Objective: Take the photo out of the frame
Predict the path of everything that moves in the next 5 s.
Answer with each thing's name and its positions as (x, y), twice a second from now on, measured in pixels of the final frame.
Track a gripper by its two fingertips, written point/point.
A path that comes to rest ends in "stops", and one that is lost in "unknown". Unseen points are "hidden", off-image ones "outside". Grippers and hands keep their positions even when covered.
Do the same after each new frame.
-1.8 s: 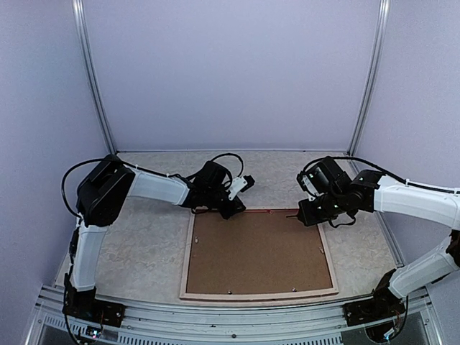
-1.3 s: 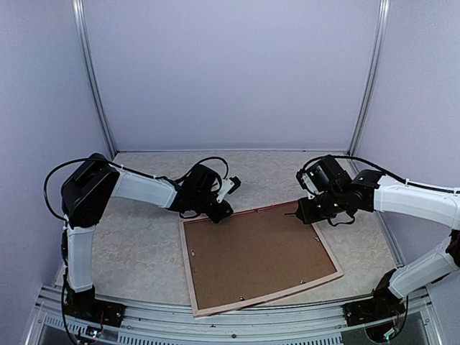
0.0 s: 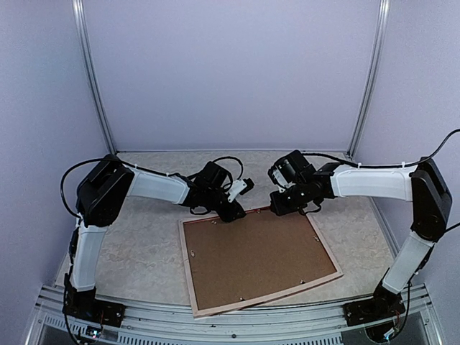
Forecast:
red-handled screwdriver: (274, 207) (272, 207) (271, 207) (270, 206) (270, 206) (274, 204) (285, 200) (294, 195) (299, 195) (299, 199) (299, 200)
robot's right gripper: (272, 208)/(277, 207) (270, 207)/(275, 206) (269, 207)/(274, 206) (267, 207)/(272, 205) (259, 217)/(264, 215) (274, 207)/(279, 206) (288, 204)/(293, 203) (292, 198)/(297, 198) (298, 197)/(303, 198) (297, 202)/(302, 203) (295, 206)/(300, 206)

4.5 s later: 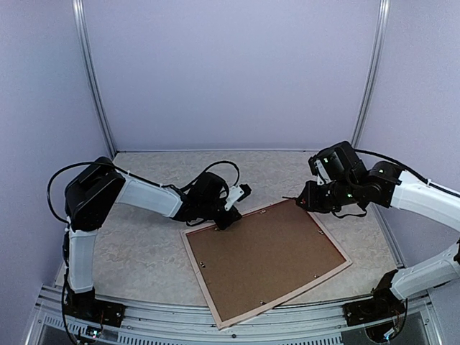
wooden picture frame with brown backing: (262, 257) (262, 257) (262, 257) (262, 257) (261, 257) (258, 251) (250, 237) (244, 223) (240, 221) stops
red-handled screwdriver: (299, 199) (299, 200) (304, 206) (317, 217) (329, 227) (331, 229) (322, 224) (310, 219) (296, 223) (292, 227) (296, 230)
robot's left gripper: (237, 214)/(241, 218) (236, 216)/(240, 221) (235, 215)/(241, 224) (229, 211)/(235, 220) (226, 211)/(233, 218) (227, 210)/(232, 216) (225, 208)/(228, 212) (205, 196)/(208, 197) (193, 204)/(197, 205) (194, 207)/(197, 208) (193, 209)/(197, 210)
robot's right gripper: (297, 202)/(302, 203) (295, 206)/(300, 206) (302, 207)/(308, 208) (315, 221)/(320, 221) (326, 230)/(332, 230) (331, 236)/(336, 237) (321, 231)/(326, 231) (307, 221)/(312, 221) (291, 219)/(296, 219) (294, 229)/(299, 228) (297, 232)/(302, 231)

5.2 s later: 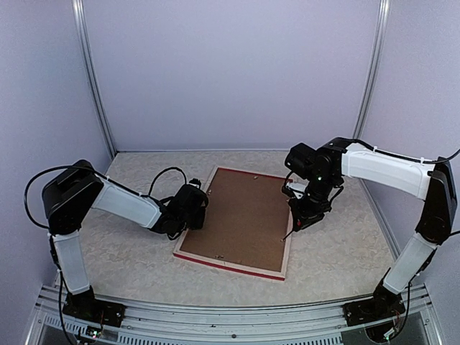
red-handled screwdriver: (295, 229) (295, 229) (290, 224) (283, 212) (288, 200) (289, 194) (287, 192) (285, 191) (274, 177) (286, 176) (290, 192)
robot's left gripper: (193, 211)/(197, 212) (193, 213)/(196, 214) (192, 215)/(195, 216) (192, 215)/(195, 216) (192, 216)/(195, 217) (192, 216)/(195, 217) (192, 216)/(196, 217) (193, 216)/(196, 217) (192, 216)/(195, 217) (192, 217)/(196, 218) (196, 221)/(199, 222)
robot's right gripper: (295, 230)/(300, 228) (295, 231)/(300, 229) (291, 227)/(296, 224) (274, 213)/(280, 210) (288, 200)/(293, 198) (289, 199)/(294, 196) (288, 196)/(293, 193) (287, 194)/(291, 192) (272, 178)/(277, 177) (287, 178)/(292, 177) (293, 199)/(298, 197)

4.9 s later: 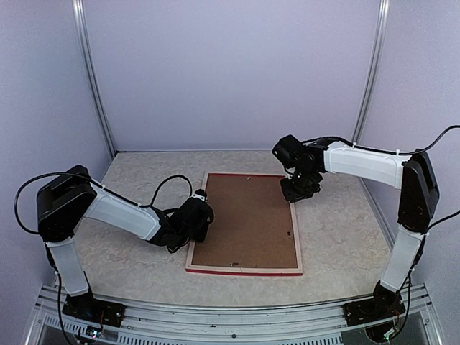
wooden picture frame with brown backing: (246, 224) (246, 224) (246, 224) (246, 224) (246, 224) (246, 224) (246, 224) (246, 223) (250, 215) (237, 211) (230, 210)
red-handled screwdriver: (291, 193) (286, 189) (285, 189) (283, 190) (280, 188) (280, 191) (281, 193) (277, 189) (269, 177) (244, 183) (232, 206)
robot's left gripper: (196, 221)/(199, 222) (196, 222)/(199, 223) (196, 222)/(199, 223) (196, 222)/(199, 223) (195, 222)/(199, 223) (195, 222)/(199, 223) (195, 222)/(199, 223) (196, 222)/(200, 223) (202, 224)/(205, 225) (218, 235)/(220, 236) (205, 193)/(212, 197)
robot's right gripper: (293, 198)/(298, 196) (289, 193)/(294, 191) (288, 193)/(293, 191) (287, 194)/(292, 192) (282, 193)/(287, 191) (285, 196)/(290, 194) (285, 199)/(290, 196) (282, 193)/(287, 190) (274, 179)/(278, 176) (245, 172)/(249, 170) (232, 217)/(235, 214)

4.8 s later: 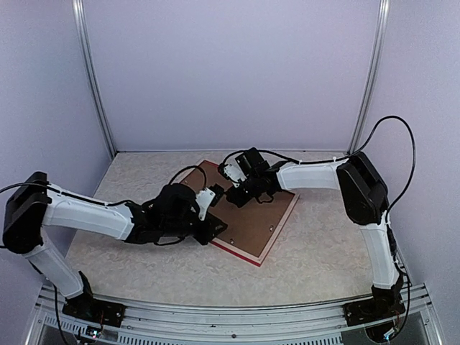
wooden picture frame with brown backing: (230, 210) (230, 210) (232, 216) (234, 225) (258, 249) (268, 258) (269, 258) (269, 257) (266, 258) (262, 258) (258, 259)
red-handled screwdriver: (230, 194) (235, 230) (247, 233) (261, 228) (268, 209) (267, 212) (266, 211) (268, 205) (275, 195) (282, 188) (286, 188)
robot's left gripper: (220, 223)/(226, 227) (171, 172)/(183, 173) (176, 178)/(188, 180) (190, 188)/(194, 189) (209, 219)/(213, 219) (211, 222)/(215, 222) (211, 223)/(215, 223) (211, 223)/(215, 223) (211, 223)/(215, 223) (200, 225)/(204, 225) (195, 226)/(199, 226)
robot's right gripper: (229, 202)/(232, 199) (242, 241)/(244, 237) (257, 260)/(260, 256) (266, 233)/(270, 230) (265, 216)/(270, 214) (270, 218)/(276, 217) (265, 218)/(270, 216) (257, 216)/(262, 215) (242, 218)/(247, 216) (292, 190)/(297, 189) (291, 193)/(295, 192)

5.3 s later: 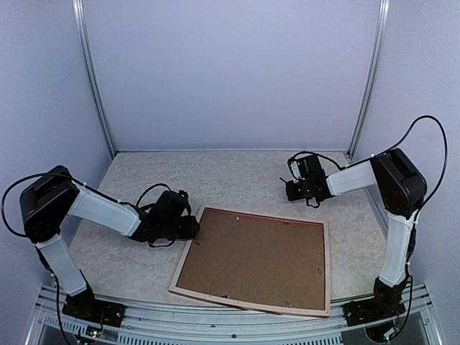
wooden picture frame with brown backing: (255, 259) (255, 259) (255, 259) (255, 259) (255, 259) (255, 259) (255, 259) (255, 259) (258, 259) (257, 259) (242, 250)
robot's left gripper: (188, 228)/(198, 227) (179, 223)/(196, 224) (171, 202)/(192, 204) (157, 192)/(185, 195) (165, 181)/(192, 184) (223, 211)/(244, 237) (250, 260)/(253, 289) (257, 293)/(250, 316) (258, 305)/(255, 313) (259, 305)/(258, 309) (244, 292)/(243, 296)
robot's right gripper: (288, 191)/(292, 190) (288, 195)/(293, 194) (287, 195)/(297, 193) (287, 184)/(303, 180) (291, 172)/(315, 167) (299, 176)/(325, 172) (306, 180)/(331, 179) (309, 187)/(334, 186) (311, 190)/(335, 189) (313, 196)/(337, 196) (306, 206)/(328, 210)

